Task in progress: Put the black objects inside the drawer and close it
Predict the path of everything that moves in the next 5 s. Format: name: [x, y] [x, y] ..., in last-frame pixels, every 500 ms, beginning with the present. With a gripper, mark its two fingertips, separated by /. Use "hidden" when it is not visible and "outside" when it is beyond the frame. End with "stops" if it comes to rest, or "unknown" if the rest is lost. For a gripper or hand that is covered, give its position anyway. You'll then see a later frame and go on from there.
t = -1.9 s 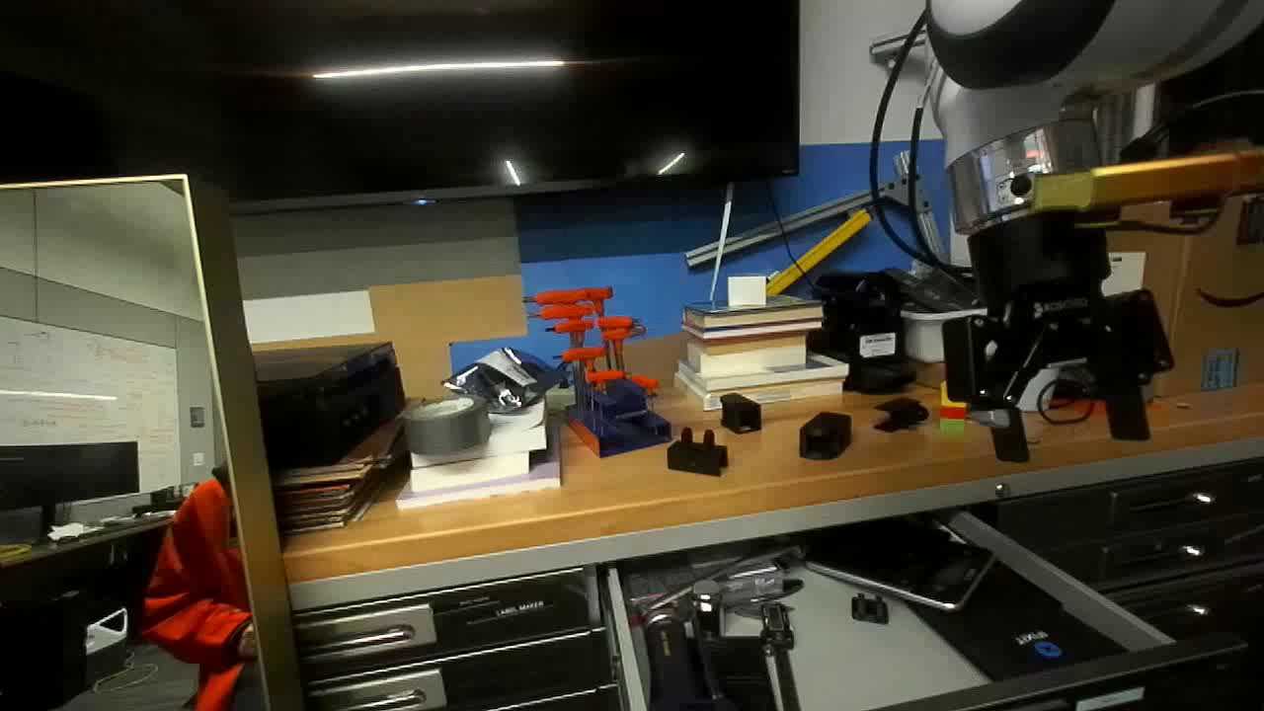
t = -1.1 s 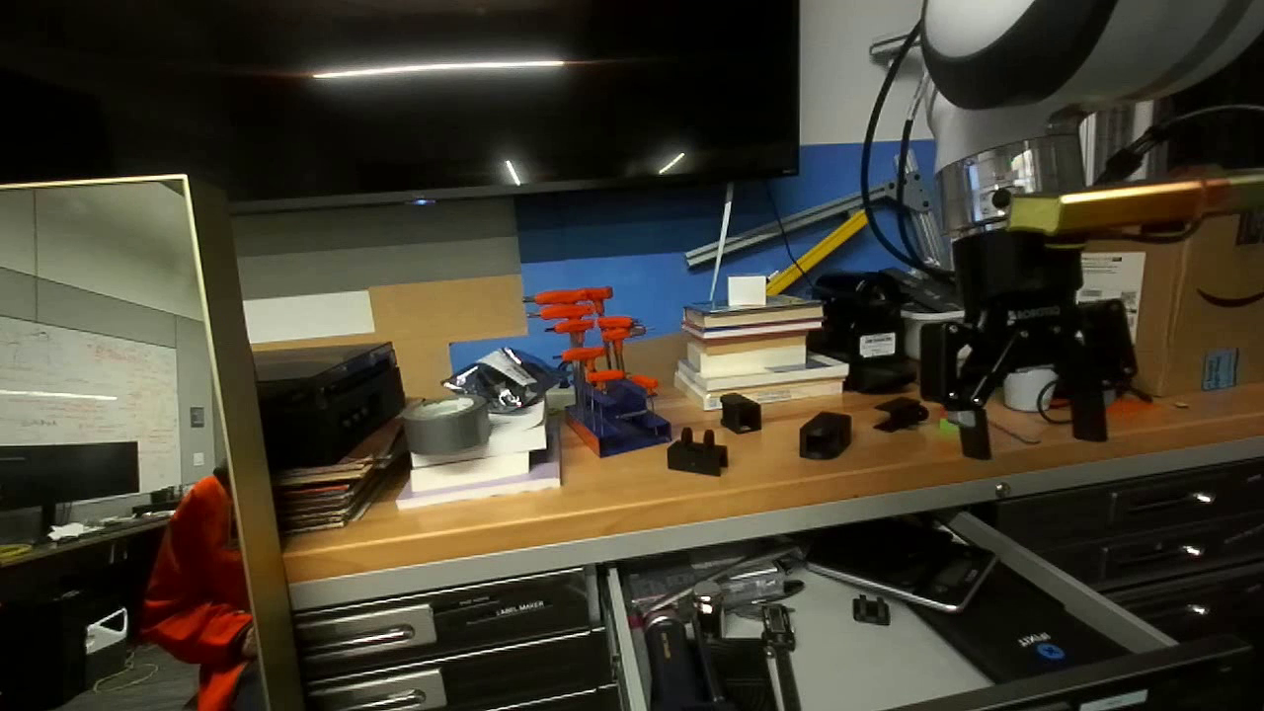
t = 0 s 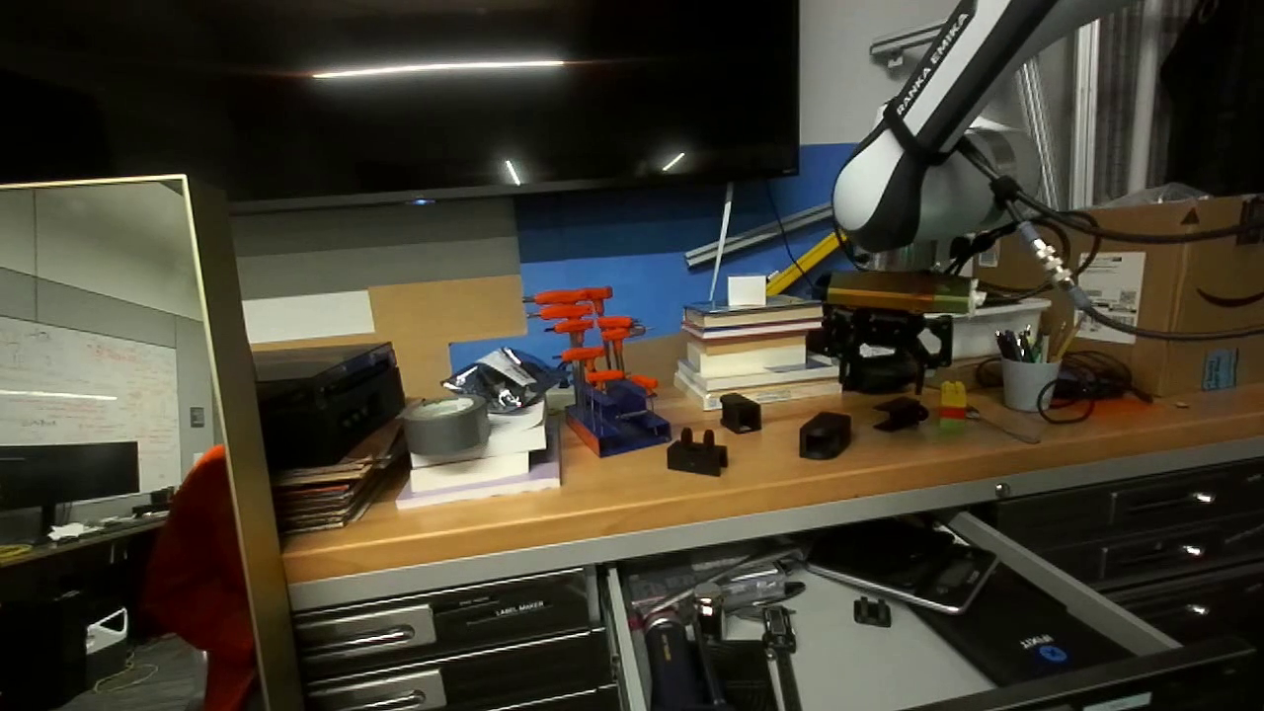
black angled plastic bracket: [901, 415] [901, 415] [901, 415] [901, 415] [901, 415] [901, 415] [901, 414] [901, 416] [902, 429] [917, 483] [952, 577]
gripper: [917, 390]/[846, 382] [908, 393]/[849, 382] [902, 405]/[847, 392] [909, 397]/[855, 385] [922, 404]/[867, 394] [926, 415]/[871, 405] [919, 424]/[884, 417] [913, 422]/[892, 418] [916, 435]/[892, 432] [916, 471]/[889, 469] [972, 611]/[937, 610]

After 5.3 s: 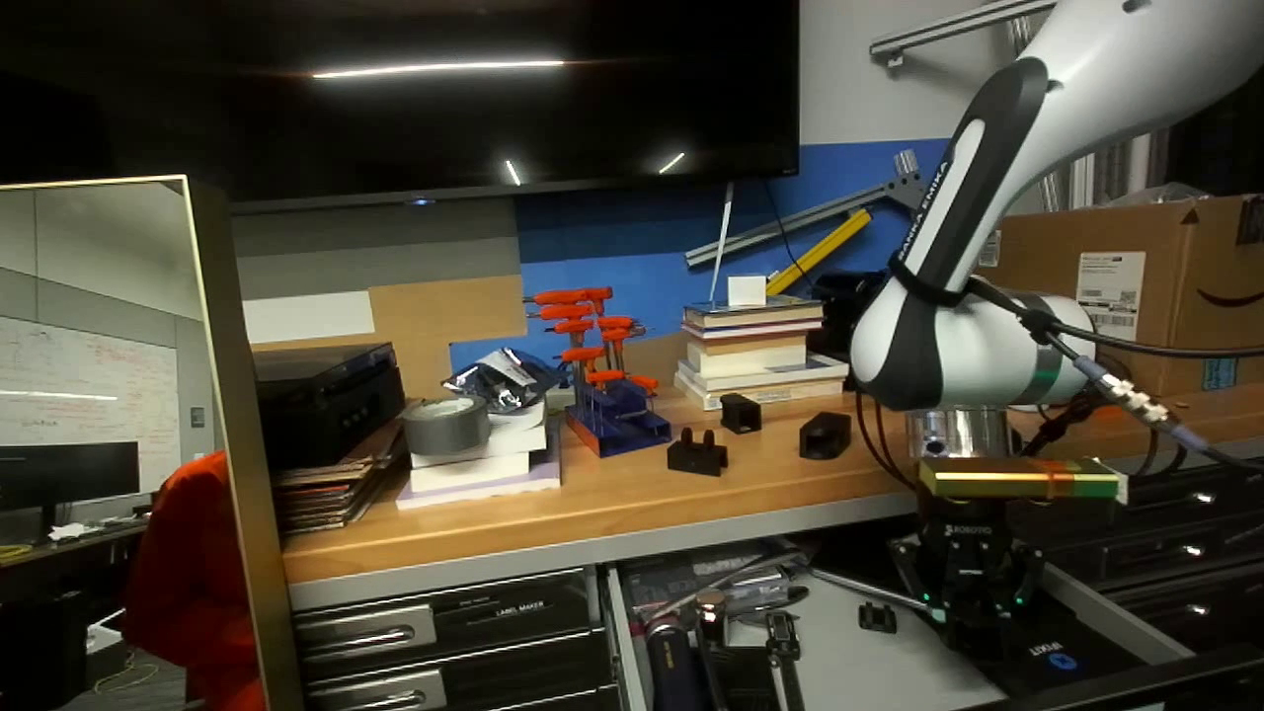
black angled plastic bracket: [976, 632] [963, 655] [954, 668] stops
black oblong hollow block: [826, 434] [826, 434] [826, 434] [826, 434] [826, 434] [826, 434] [826, 434] [826, 434] [831, 435] [856, 447] [896, 482]
gripper: [989, 646]/[953, 645] [969, 662]/[935, 659] [981, 664]/[919, 659] [971, 593]/[888, 585] [905, 470]/[834, 463] [873, 419]/[805, 409] [858, 422]/[794, 410] [865, 443]/[804, 430] [859, 451]/[824, 445] [876, 454]/[841, 452] [917, 490]/[876, 492]

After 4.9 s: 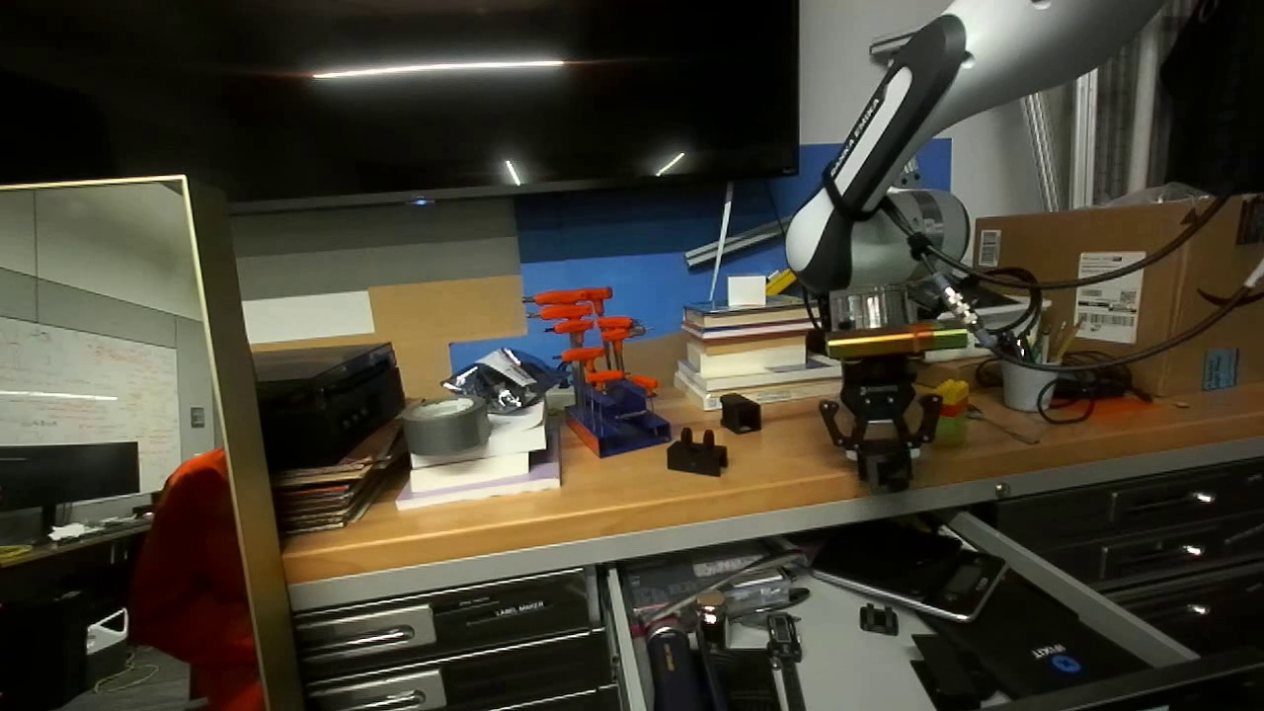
black angled plastic bracket: [952, 668] [952, 668] [952, 668] [952, 668] [952, 668] [948, 673] [932, 677] [920, 675] [920, 675] [922, 675] [930, 675]
black oblong hollow block: [885, 464] [921, 529] [922, 584] [900, 621] [909, 645] [902, 648] [886, 646] [871, 638] [856, 625] [860, 649] [874, 665]
gripper: [907, 476]/[867, 477] [949, 542]/[904, 544] [948, 594]/[901, 594] [919, 640]/[871, 634] [928, 654]/[881, 649] [926, 653]/[878, 648] [898, 662]/[851, 654] [888, 644]/[843, 636] [862, 635]/[817, 628] [872, 661]/[826, 652] [898, 694]/[851, 684]

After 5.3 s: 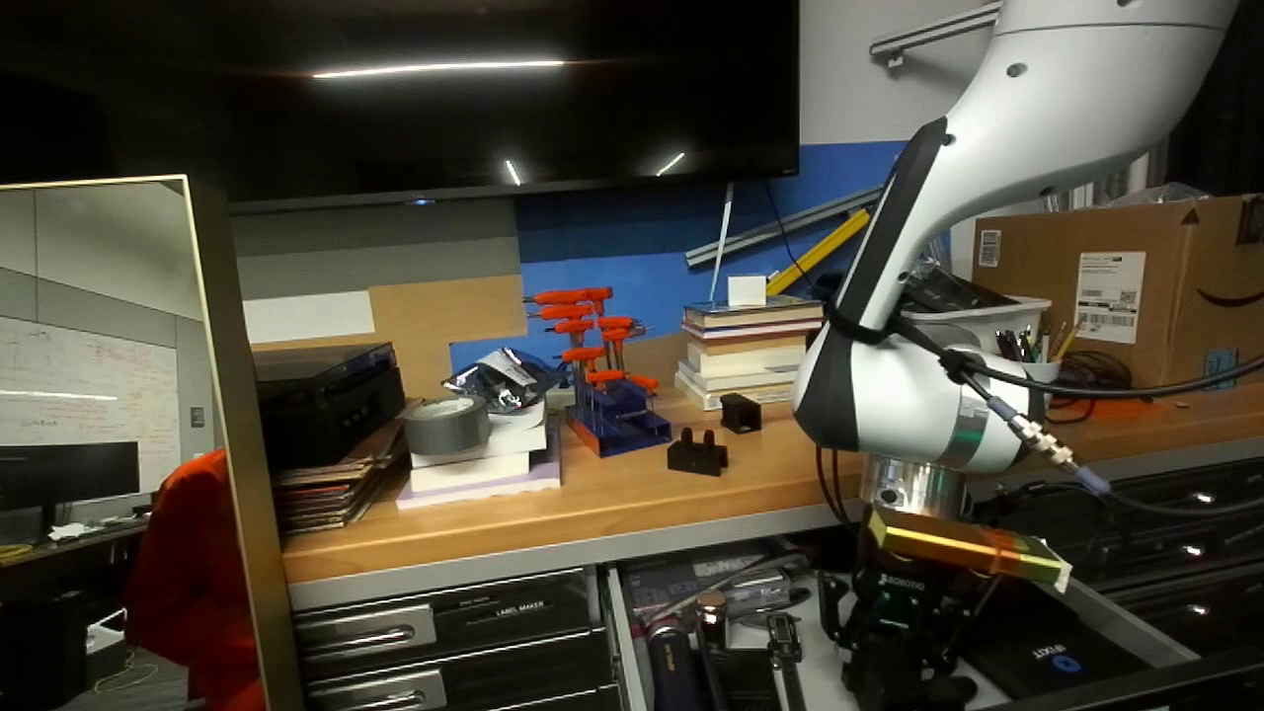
black angled plastic bracket: [936, 675] [950, 667] [926, 654] stops
black block with two prongs: [697, 454] [697, 454] [697, 454] [697, 454] [697, 454] [697, 454] [697, 454] [697, 454] [701, 452] [719, 462] [755, 491]
gripper: [906, 699]/[853, 687] [920, 651]/[835, 636] [889, 545]/[813, 538] [829, 449]/[760, 445] [763, 414]/[708, 418] [727, 428]/[690, 438] [718, 438]/[695, 455] [718, 453]/[699, 470] [718, 460]/[707, 468] [734, 470]/[717, 476] [782, 503]/[757, 506]

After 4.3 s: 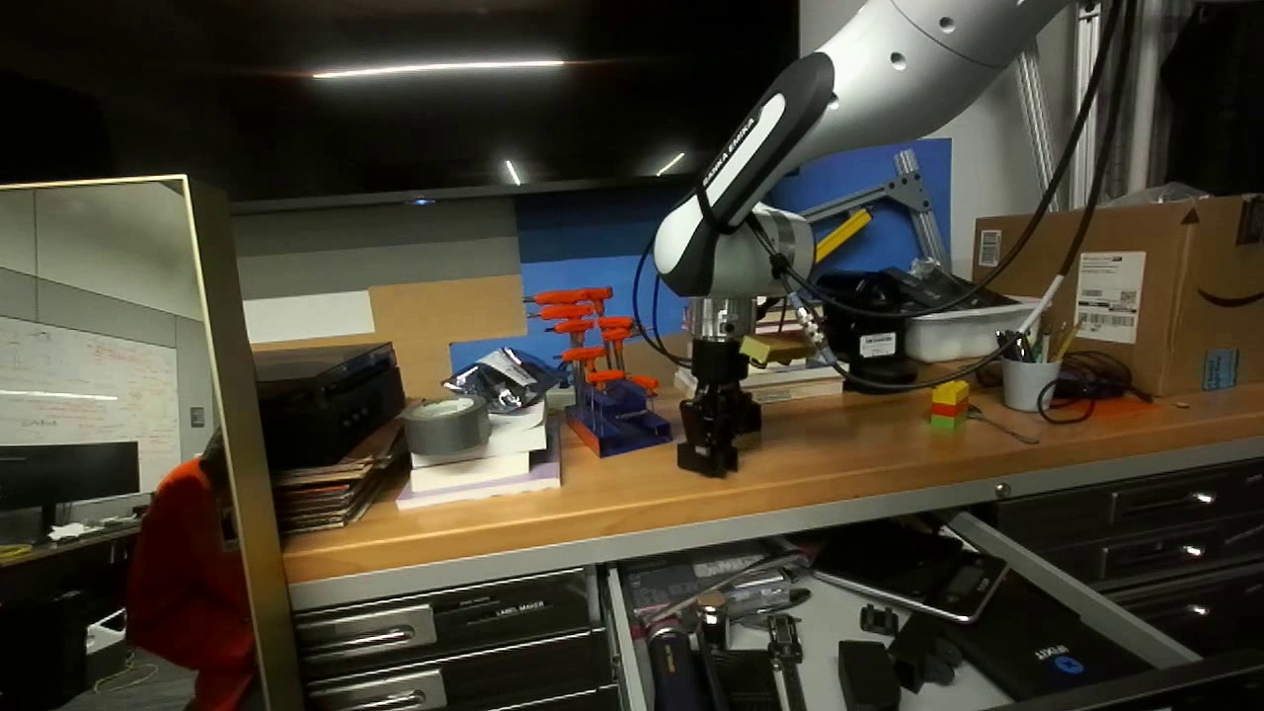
black angled plastic bracket: [922, 652] [922, 652] [922, 652] [922, 652] [922, 652] [926, 653] [935, 659] [946, 666] stops
black oblong hollow block: [867, 675] [867, 675] [867, 675] [867, 675] [867, 675] [880, 680] [889, 682] [894, 680] [855, 634] stops
black block with two prongs: [707, 456] [744, 475] [777, 529] [810, 587] [807, 630] [828, 660] [836, 671] stops
gripper: [725, 465]/[710, 471] [764, 489]/[742, 493] [816, 552]/[787, 552] [835, 613]/[802, 608] [826, 654]/[791, 644] [843, 686]/[809, 679] [851, 681]/[816, 679] [875, 650]/[805, 648] [858, 539]/[785, 539] [823, 428]/[759, 433] [786, 396]/[732, 402]

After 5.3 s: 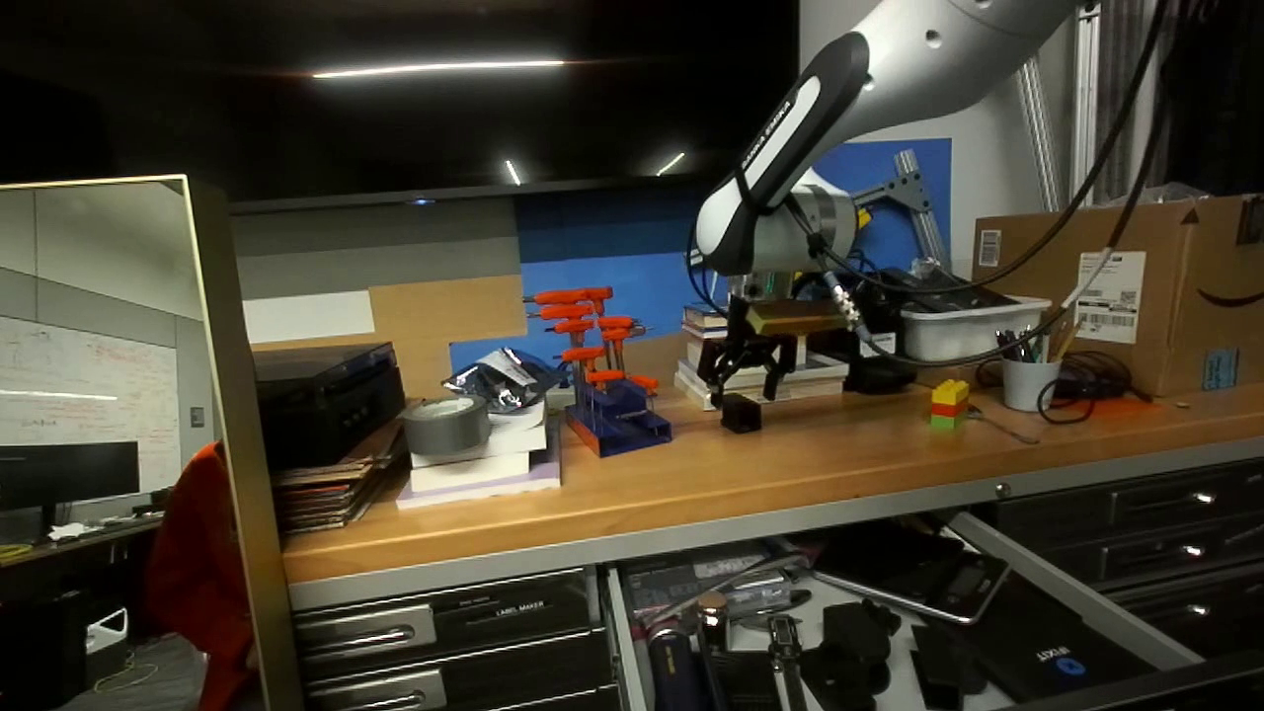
small black hollow cube: [741, 413] [736, 411] [731, 409] [733, 409] [735, 409] [756, 411] [787, 424] [833, 465] [880, 506] [924, 557] [948, 594]
gripper: [768, 398]/[720, 406] [759, 402]/[716, 413] [762, 395]/[720, 408] [762, 400]/[721, 414] [756, 416]/[728, 426] [765, 416]/[743, 423] [800, 423]/[776, 431] [836, 445]/[809, 453] [881, 477]/[852, 484] [952, 572]/[915, 579] [968, 627]/[925, 630]

